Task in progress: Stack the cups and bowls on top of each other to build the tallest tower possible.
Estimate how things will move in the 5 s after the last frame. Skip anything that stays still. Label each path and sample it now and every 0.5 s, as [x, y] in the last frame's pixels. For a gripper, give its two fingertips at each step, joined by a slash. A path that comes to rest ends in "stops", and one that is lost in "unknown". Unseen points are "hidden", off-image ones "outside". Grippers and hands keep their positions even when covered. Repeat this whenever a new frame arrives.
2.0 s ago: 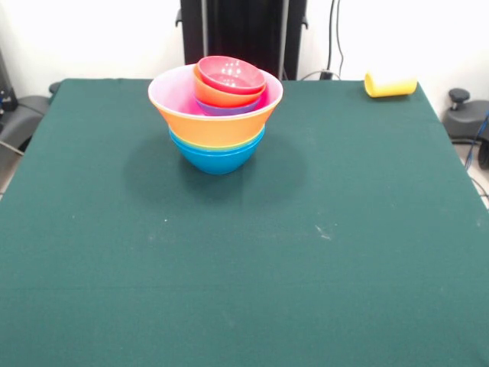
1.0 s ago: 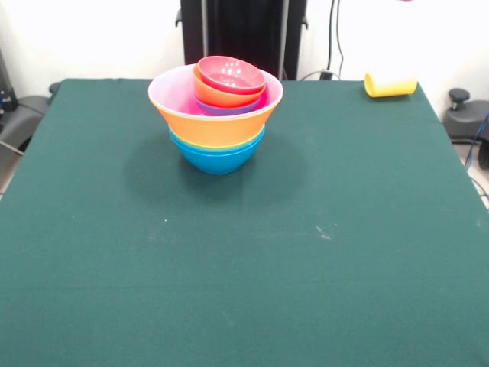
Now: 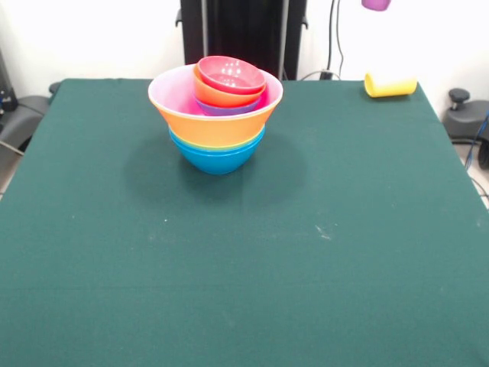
purple cup: [377, 1] [372, 2] [364, 3] [357, 3] [353, 3] [353, 5] [355, 7] [358, 10] [368, 19] [375, 28] [380, 36]
gripper: outside outside outside outside outside [340, 4]/[340, 4] [340, 6]/[340, 6] [343, 9]/[343, 9] [352, 21]/[352, 21] [360, 30]/[360, 30] [364, 38]/[364, 38]

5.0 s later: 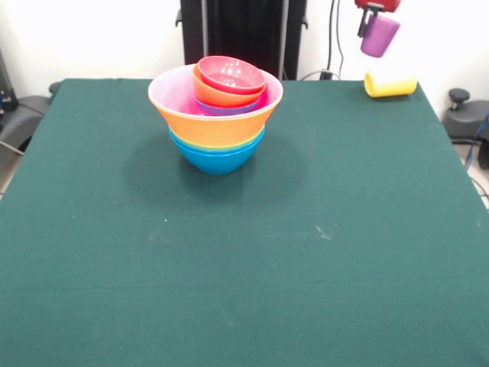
purple cup: [380, 36] [384, 41] [385, 45] [387, 55] [393, 62] [407, 58] [428, 52] [428, 48] [402, 41] [385, 41] [380, 41]
gripper: [364, 38]/[364, 38] [369, 44]/[369, 44] [371, 49]/[371, 49] [372, 58]/[372, 58] [378, 64]/[378, 64] [389, 62]/[389, 62] [417, 56]/[417, 56] [414, 53]/[414, 53] [387, 45]/[387, 45] [369, 43]/[369, 43] [365, 44]/[365, 44]

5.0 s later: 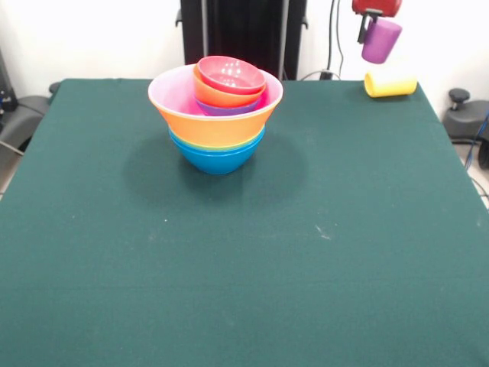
purple cup: [380, 41] [379, 42] [380, 44] [386, 55] [392, 62] [393, 61] [397, 57] [403, 54] [404, 58] [407, 63] [415, 70]
yellow cup: [391, 79] [391, 79] [391, 79] [391, 79] [391, 79] [391, 79] [391, 79] [394, 81] [397, 87] [400, 92] [402, 99]
gripper: [365, 44]/[365, 44] [364, 44]/[364, 44] [364, 47]/[364, 47] [371, 61]/[371, 61] [375, 68]/[375, 68] [376, 66]/[376, 66] [379, 61]/[379, 61] [386, 59]/[386, 59] [387, 63]/[387, 63] [388, 69]/[388, 69] [395, 75]/[395, 75]

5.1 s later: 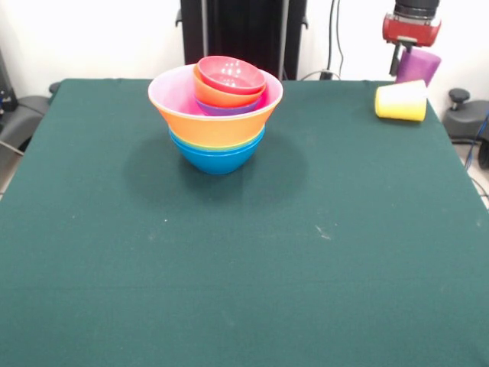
purple cup: [416, 71] [421, 77] [416, 82] [411, 90] [410, 94] [407, 87] [402, 73] [401, 83] [400, 87] [403, 89] [409, 92]
yellow cup: [402, 101] [403, 108] [400, 120] [394, 135] [385, 146] [381, 150] [387, 145] [393, 136] [397, 129] [396, 132] [394, 136]
gripper: [397, 77]/[397, 77] [402, 84]/[402, 84] [398, 86]/[398, 86] [392, 93]/[392, 93] [391, 99]/[391, 99] [388, 90]/[388, 90] [382, 74]/[382, 74] [382, 90]/[382, 90] [382, 91]/[382, 91] [384, 91]/[384, 91] [391, 97]/[391, 97]

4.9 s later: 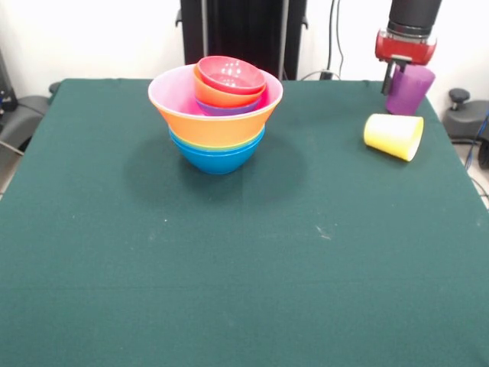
purple cup: [409, 91] [412, 97] [412, 99] [404, 101] [411, 107] [426, 107] [434, 98] [415, 68] [382, 30] [358, 10] [349, 3]
yellow cup: [394, 136] [392, 139] [393, 138] [389, 142] [375, 156] [361, 166] [339, 174] [300, 181] [268, 183] [262, 183] [272, 183]
gripper: [391, 97]/[391, 97] [393, 106]/[393, 106] [392, 105]/[392, 105] [381, 106]/[381, 106] [389, 115]/[389, 115] [408, 113]/[408, 113] [411, 108]/[411, 108] [389, 72]/[389, 72] [348, 29]/[348, 29] [339, 6]/[339, 6] [326, 1]/[326, 1]

